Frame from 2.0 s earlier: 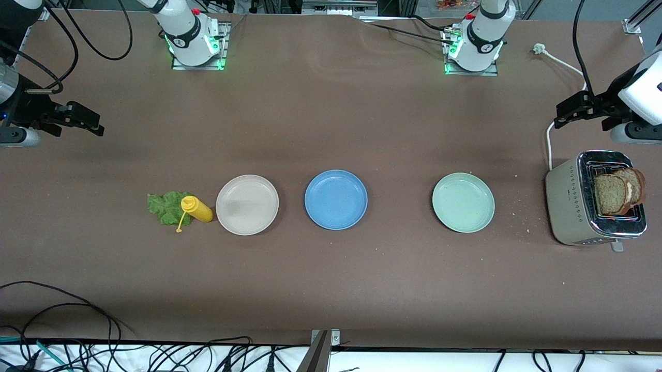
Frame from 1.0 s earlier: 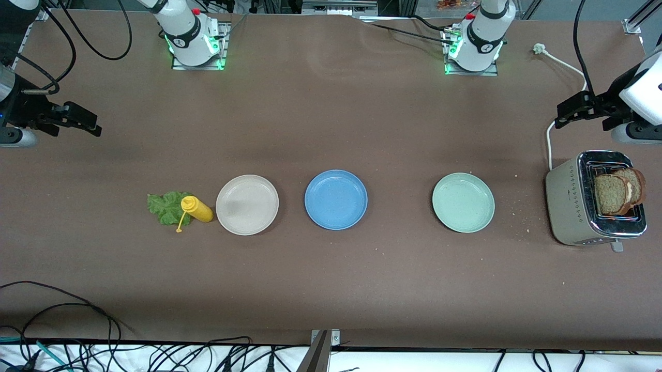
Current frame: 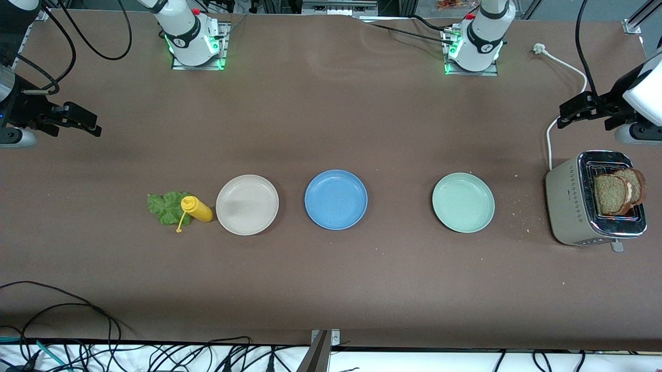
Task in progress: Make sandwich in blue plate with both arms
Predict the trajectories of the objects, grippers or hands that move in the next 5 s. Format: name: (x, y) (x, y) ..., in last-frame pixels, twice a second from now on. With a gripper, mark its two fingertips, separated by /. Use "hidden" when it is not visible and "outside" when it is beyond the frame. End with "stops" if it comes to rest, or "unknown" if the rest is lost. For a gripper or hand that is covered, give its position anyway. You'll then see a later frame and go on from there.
slice of bread: (608, 194) (608, 194) (608, 194) (608, 194) (608, 194) (608, 194) (608, 194) (608, 194) (615, 194) (639, 178) (590, 169)
robot's left gripper: (560, 123)/(604, 125) (568, 124)/(611, 125) (605, 146)/(646, 147) (634, 170)/outside (645, 180)/outside (644, 185)/outside (616, 186)/(650, 190) (609, 188)/(629, 190) (622, 189)/(626, 189) outside (612, 158)/(615, 159)

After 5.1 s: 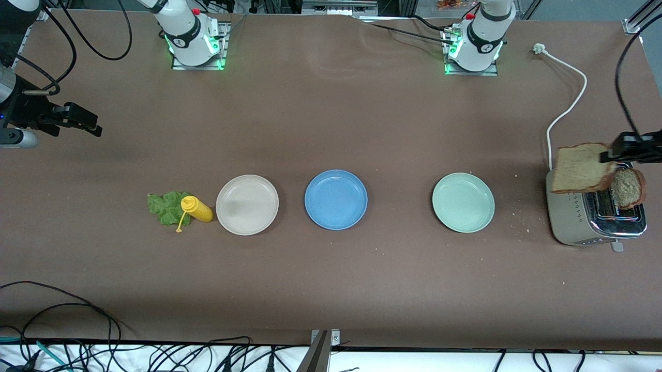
slice of bread: (582, 168) (467, 174) (396, 213) (342, 203) stops
robot's left gripper: (602, 158)/(605, 159) (482, 166)/(485, 167) (410, 209)/(412, 209) (352, 200)/(354, 199) (349, 193)/(351, 193) (356, 197)/(368, 202) (392, 205)/(412, 215) (455, 197)/(485, 211) (527, 153)/(566, 167) (530, 133)/(574, 143) (525, 107)/(570, 118)
robot's right gripper: (59, 133)/(98, 133) (59, 132)/(98, 133) (59, 132)/(98, 133) (59, 132)/(98, 133) (58, 132)/(97, 133) (59, 132)/(97, 133) (59, 133)/(98, 133) (58, 134)/(98, 134) (58, 137)/(97, 138) (81, 166)/(117, 165) (104, 192)/(136, 191)

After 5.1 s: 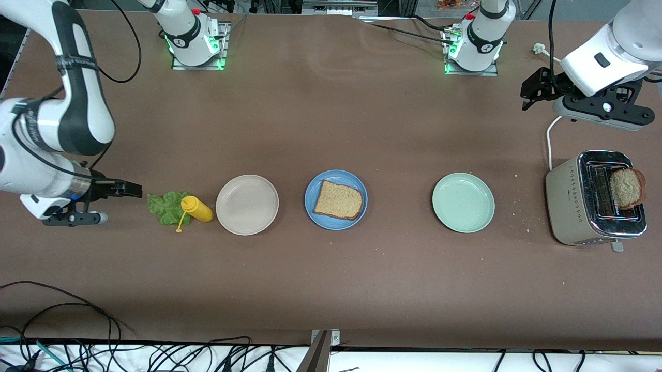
green lettuce leaf: (169, 208) (169, 208) (169, 208) (170, 208) (167, 209) (164, 209) (163, 209) (167, 210) (167, 210) (164, 206) (157, 196)
robot's right gripper: (106, 194)/(138, 193) (132, 198)/(161, 196) (140, 206)/(167, 204) (149, 210)/(165, 207) (154, 200)/(154, 200) (144, 184)/(144, 184) (144, 178)/(144, 178) (150, 212)/(167, 206) (149, 217)/(167, 211) (150, 218)/(170, 211) (159, 216)/(162, 215)

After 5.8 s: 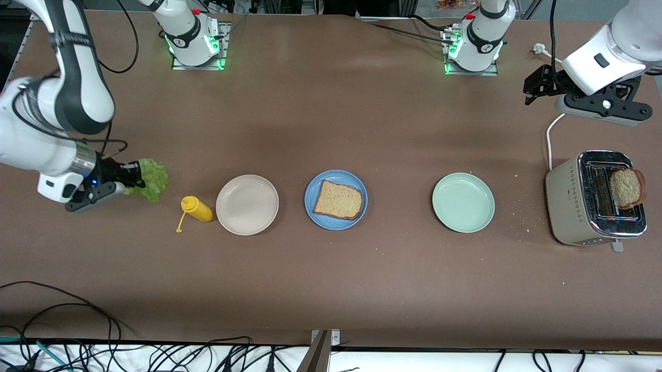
green lettuce leaf: (147, 180) (176, 171) (246, 180) (299, 192) (338, 201) stops
robot's left gripper: (529, 101)/(572, 109) (529, 101)/(573, 109) (531, 101)/(574, 110) (531, 101)/(574, 110) (531, 101)/(574, 110) (531, 101)/(574, 110) (531, 101)/(574, 110) (531, 101)/(574, 109) (526, 109)/(568, 118) (525, 117)/(567, 126) (525, 117)/(567, 126)
robot's right gripper: (140, 185)/(142, 184) (162, 175)/(163, 174) (232, 186)/(234, 186) (291, 192)/(293, 193) (329, 198)/(330, 198) (329, 204)/(334, 206) (320, 202)/(344, 208) (294, 208)/(324, 214) (219, 200)/(252, 195) (157, 201)/(183, 181) (139, 207)/(154, 181)

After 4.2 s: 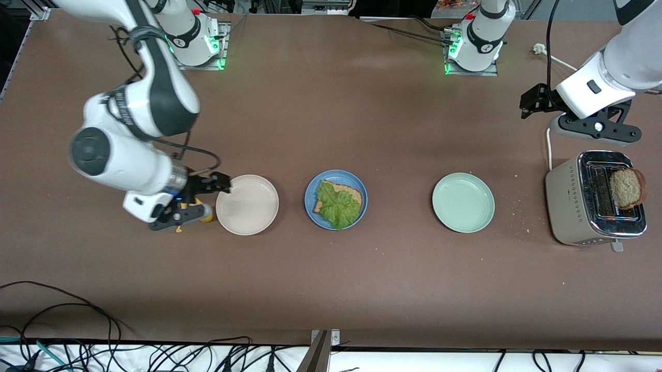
yellow mustard bottle: (197, 209) (197, 209) (197, 209) (197, 209) (197, 209) (197, 209) (199, 210) (214, 209) (229, 208) (244, 201) (260, 178)
robot's right gripper: (193, 200)/(225, 190) (145, 203)/(168, 180) (147, 210)/(158, 183) (174, 216)/(178, 189) (193, 221)/(196, 194) (200, 225)/(203, 198) (204, 222)/(206, 204) (208, 222)/(209, 212) (203, 213)/(206, 204) (229, 199)/(233, 192) (252, 179)/(255, 173)

